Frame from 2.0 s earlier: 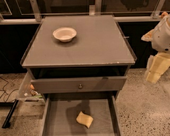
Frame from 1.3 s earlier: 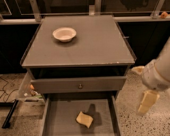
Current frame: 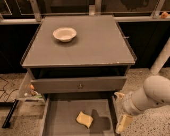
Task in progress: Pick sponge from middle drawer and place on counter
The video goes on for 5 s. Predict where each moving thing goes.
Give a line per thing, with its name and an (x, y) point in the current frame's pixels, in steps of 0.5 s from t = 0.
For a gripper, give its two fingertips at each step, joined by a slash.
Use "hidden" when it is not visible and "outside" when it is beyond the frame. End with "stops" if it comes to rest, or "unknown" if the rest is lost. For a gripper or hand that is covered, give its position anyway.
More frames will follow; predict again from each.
robot gripper with yellow fingers: (115, 93)/(117, 132) (110, 96)/(110, 133) (105, 99)/(103, 135) (101, 102)/(97, 135) (97, 106)/(93, 135) (92, 110)/(88, 135) (89, 111)/(84, 135) (86, 112)/(81, 134) (84, 116)/(80, 130) (84, 117)/(81, 128) (84, 117)/(82, 127)

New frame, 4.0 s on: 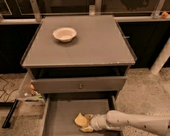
yellow sponge: (83, 121) (83, 121) (83, 121) (88, 119) (94, 113) (103, 96) (106, 89) (107, 86) (111, 73) (111, 57) (104, 41)
robot gripper with yellow fingers: (84, 116)/(80, 130) (84, 117)/(81, 128) (84, 117)/(82, 127) (88, 114)/(87, 125) (95, 108)/(93, 120) (104, 90)/(103, 102) (107, 83)/(106, 96) (108, 79)/(107, 93) (111, 66)/(110, 81) (111, 50)/(111, 66) (105, 33)/(105, 48)

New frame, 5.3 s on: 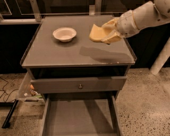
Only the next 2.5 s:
yellow sponge: (101, 34) (99, 34) (99, 38) (99, 42) (98, 42) (97, 43)
robot gripper with yellow fingers: (102, 27)/(101, 40) (101, 28)/(100, 39) (101, 33)/(99, 44) (101, 37)/(99, 47) (101, 37)/(99, 47) (100, 38)/(98, 50)

